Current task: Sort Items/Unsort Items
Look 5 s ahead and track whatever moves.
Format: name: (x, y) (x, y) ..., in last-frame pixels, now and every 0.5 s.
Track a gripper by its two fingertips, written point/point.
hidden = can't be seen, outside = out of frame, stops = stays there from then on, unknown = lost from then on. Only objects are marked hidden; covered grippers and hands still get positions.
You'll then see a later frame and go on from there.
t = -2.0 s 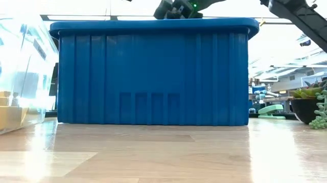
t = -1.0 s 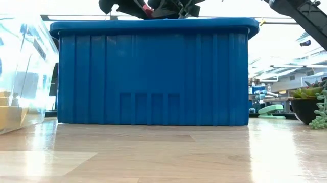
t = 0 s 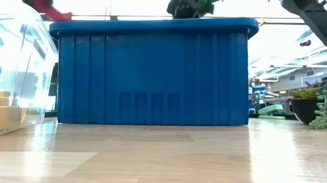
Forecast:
red arch block: (54, 13) (22, 72) (22, 94) (27, 102) stops
left gripper: (47, 12)/(53, 5) (10, 28)/(24, 20) outside outside (136, 39)/(148, 36) (137, 51)/(150, 48) (139, 69)/(151, 66) (141, 86)/(151, 84) (142, 87)/(150, 85) (138, 40)/(146, 38) (135, 54)/(148, 52)
right gripper: (173, 31)/(186, 33) (167, 79)/(180, 81) (165, 74)/(177, 76) (168, 38)/(177, 39) (193, 11)/(196, 14) (209, 14)/(213, 17) (212, 27)/(217, 28) (210, 38)/(215, 39) (208, 47)/(215, 48) (209, 48)/(215, 49) (213, 52)/(219, 53)

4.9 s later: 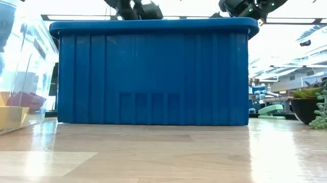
red block: hidden hidden hidden hidden hidden (87, 17) (59, 16) (34, 6) (18, 59) (20, 100) (24, 100)
left gripper: (134, 51)/(148, 49) (137, 64)/(149, 63) (140, 78)/(149, 76) (143, 91)/(149, 90) (132, 48)/(138, 45) (94, 23)/(100, 19) (62, 20)/(69, 17) outside (2, 37)/(13, 18) outside outside

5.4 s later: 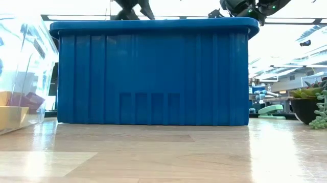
flat red rectangular block: hidden hidden hidden hidden hidden hidden hidden hidden (102, 14) (42, 11) (15, 102)
left gripper: (139, 22)/(155, 20) (143, 50)/(158, 47) (145, 72)/(158, 69) (141, 86)/(152, 84) (137, 101)/(146, 99) (135, 92)/(143, 90) (135, 67)/(142, 65) (134, 42)/(141, 40) (103, 15)/(109, 12) (42, 9)/(52, 5) (23, 26)/(41, 16)

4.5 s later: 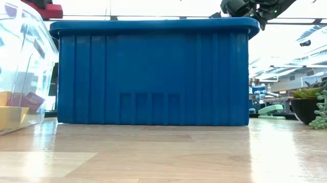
flat red rectangular block: (42, 11) (15, 102) stops
left gripper: (42, 9)/(52, 5) (23, 26)/(41, 16) outside outside outside (138, 94)/(153, 91) (137, 97)/(151, 95) (134, 103)/(148, 101) (132, 108)/(145, 107) (133, 108)/(143, 107) (135, 108)/(142, 107)
right gripper: (213, 52)/(219, 54) (211, 49)/(217, 50) (210, 45)/(216, 46) (208, 41)/(215, 42) (209, 42)/(215, 44) (209, 44)/(215, 46) (209, 45)/(215, 46) stops

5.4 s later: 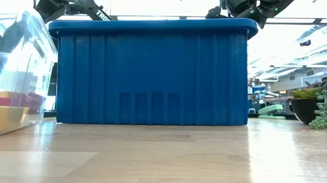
red block: hidden hidden (138, 21) hidden (60, 5) (8, 29) (25, 79) (32, 99) stops
left gripper: (135, 107)/(142, 105) (141, 66)/(147, 64) (141, 20)/(147, 16) outside outside (9, 28)/(20, 24) (44, 11)/(50, 11) (88, 11)/(94, 10) (129, 25)/(138, 20) (133, 48)/(145, 45) (135, 91)/(147, 88)

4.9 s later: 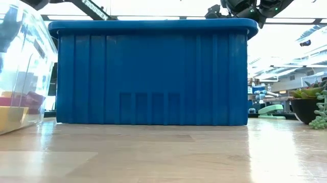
red cylinder block: hidden hidden hidden hidden hidden hidden (108, 11) (63, 7) (35, 19) (8, 95) (8, 95)
left gripper: (135, 85)/(148, 83) (131, 105)/(143, 102) (128, 109)/(138, 107) (129, 107)/(136, 105) (131, 87)/(138, 85) (129, 33)/(134, 29) (102, 16)/(106, 10) (60, 15)/(65, 5) outside outside outside
right gripper: (209, 47)/(216, 48) (205, 48)/(211, 50) (201, 49)/(207, 51) (201, 49)/(207, 51) stops

